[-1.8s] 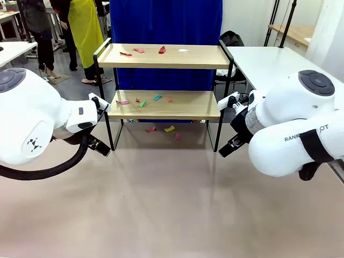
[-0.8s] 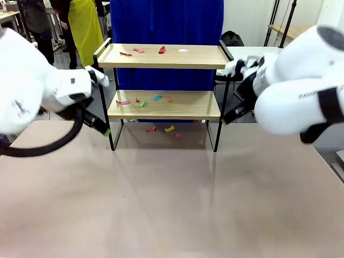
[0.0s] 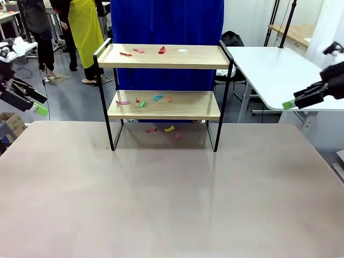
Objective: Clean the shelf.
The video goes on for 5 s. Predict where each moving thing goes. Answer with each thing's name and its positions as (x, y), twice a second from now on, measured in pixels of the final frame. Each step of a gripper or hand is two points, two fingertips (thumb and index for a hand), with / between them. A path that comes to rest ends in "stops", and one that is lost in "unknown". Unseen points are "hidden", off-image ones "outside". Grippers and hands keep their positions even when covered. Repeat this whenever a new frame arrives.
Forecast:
turquoise microfiber duster: hidden hidden hidden hidden hidden hidden hidden hidden (122, 82) (94, 75) (89, 77)
human hand: outside outside outside outside outside outside outside outside outside (88, 72)/(88, 85) (81, 73)/(83, 89)
robot's left gripper: (46, 114)/(46, 102) (47, 113)/(47, 101) (46, 110)/(46, 100) (39, 103)/(45, 91) (36, 105)/(43, 92) (34, 106)/(41, 93) (29, 96)/(36, 82) (23, 92)/(31, 78) stops
robot's right gripper: (295, 99)/(285, 107) (293, 98)/(282, 107) (297, 97)/(287, 104) (300, 97)/(297, 105) (305, 96)/(303, 103) (308, 94)/(306, 101) (312, 86)/(311, 94) stops

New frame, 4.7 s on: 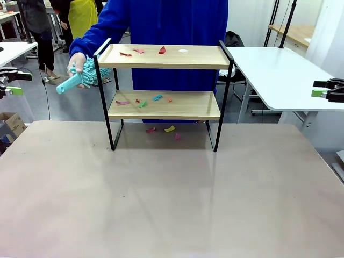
robot's left gripper: (23, 92)/(32, 78) (23, 92)/(32, 78) (23, 92)/(32, 78) (15, 71)/(23, 60) (10, 29)/(6, 30) (45, 48)/(27, 49) (54, 54)/(36, 54) (70, 76)/(48, 73) (78, 89)/(53, 85) (78, 95)/(61, 92) (74, 95)/(60, 93)

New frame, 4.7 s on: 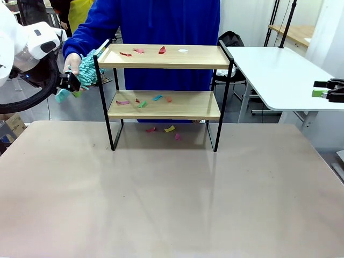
turquoise microfiber duster: (84, 74) (84, 75) (84, 76) (84, 77) (84, 77) (76, 74) (53, 80) (36, 106) (49, 135) (53, 137) (52, 137)
human hand: (75, 74)/(81, 90) (77, 78)/(80, 92) (78, 81)/(78, 94) (80, 84)/(77, 95) outside outside outside outside outside outside outside
robot's left gripper: (71, 95)/(66, 95) (72, 95)/(63, 94) (68, 95)/(64, 95) (69, 95)/(65, 95) (69, 96)/(65, 95) (64, 95)/(60, 95) (2, 81)/outside outside outside outside outside

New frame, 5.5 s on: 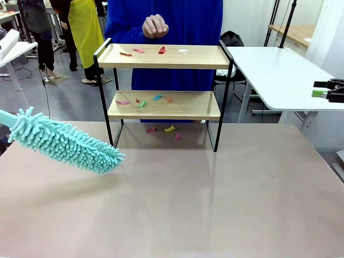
turquoise microfiber duster: (52, 137) (52, 137) (53, 135) (55, 131) (97, 91) (146, 16) (165, 6) (176, 5) (188, 7) (202, 21) (215, 36)
human hand: (167, 29)/(164, 30) (167, 36)/(165, 40) (167, 38)/(165, 43) (167, 39)/(165, 43) (166, 42)/(164, 42) outside outside outside outside outside outside
robot's left gripper: outside outside outside outside outside/(2, 75) (77, 13)/(74, 14) (126, 1)/(121, 3) outside (185, 17)/(179, 18) (208, 27)/(202, 28) (226, 48)/(220, 50)

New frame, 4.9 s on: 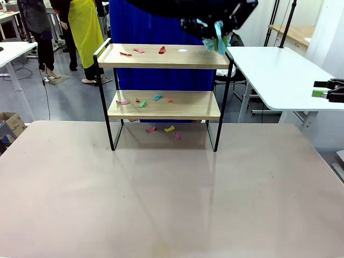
turquoise microfiber duster: (215, 33) (216, 47) (208, 48) (172, 49) (121, 49) (97, 32) (97, 31) (103, 6) (135, 30) (142, 110) (120, 173)
thin red paper scrap: (126, 54) (126, 54) (126, 54) (126, 54) (109, 72) (112, 141) stops
pink paper scrap: (139, 51) (139, 51) (139, 51) hidden (110, 102) (126, 122) (127, 140) (127, 144) stops
folded red paper scrap: (162, 50) (162, 50) (162, 50) hidden (89, 98) (100, 139) stops
white paper scrap: (183, 51) (183, 51) hidden hidden (83, 79) (64, 122) (72, 134) (73, 137) stops
robot's left gripper: (224, 43)/(218, 44) (225, 63)/(219, 64) (221, 65)/(215, 66) (180, 68)/(175, 69) (108, 76)/(103, 76) (90, 54)/(84, 52) (88, 60)/(82, 58) (83, 7)/(77, 6) (65, 42)/(63, 41) (52, 112)/(53, 108) (47, 161)/(49, 157)

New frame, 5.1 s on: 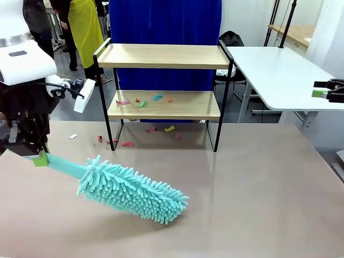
turquoise microfiber duster: (116, 185) (115, 185) (114, 185) (114, 185) (114, 185) (114, 185) (114, 185) (125, 168) (153, 119) (160, 114) (162, 113)
human hand: outside outside outside outside outside (200, 90)/(197, 96) (200, 90)/(197, 96) (202, 87)/(198, 92) (209, 74)/(204, 70) outside outside
robot's left gripper: (43, 164)/(45, 160) (42, 164)/(44, 160) (43, 165)/(45, 161) (43, 165)/(45, 161) (43, 165)/(45, 161) (43, 165)/(45, 161) (43, 165)/(45, 161) (54, 156)/(55, 153) (95, 127)/(93, 125) (112, 125)/(109, 124) (128, 124)/(125, 123)

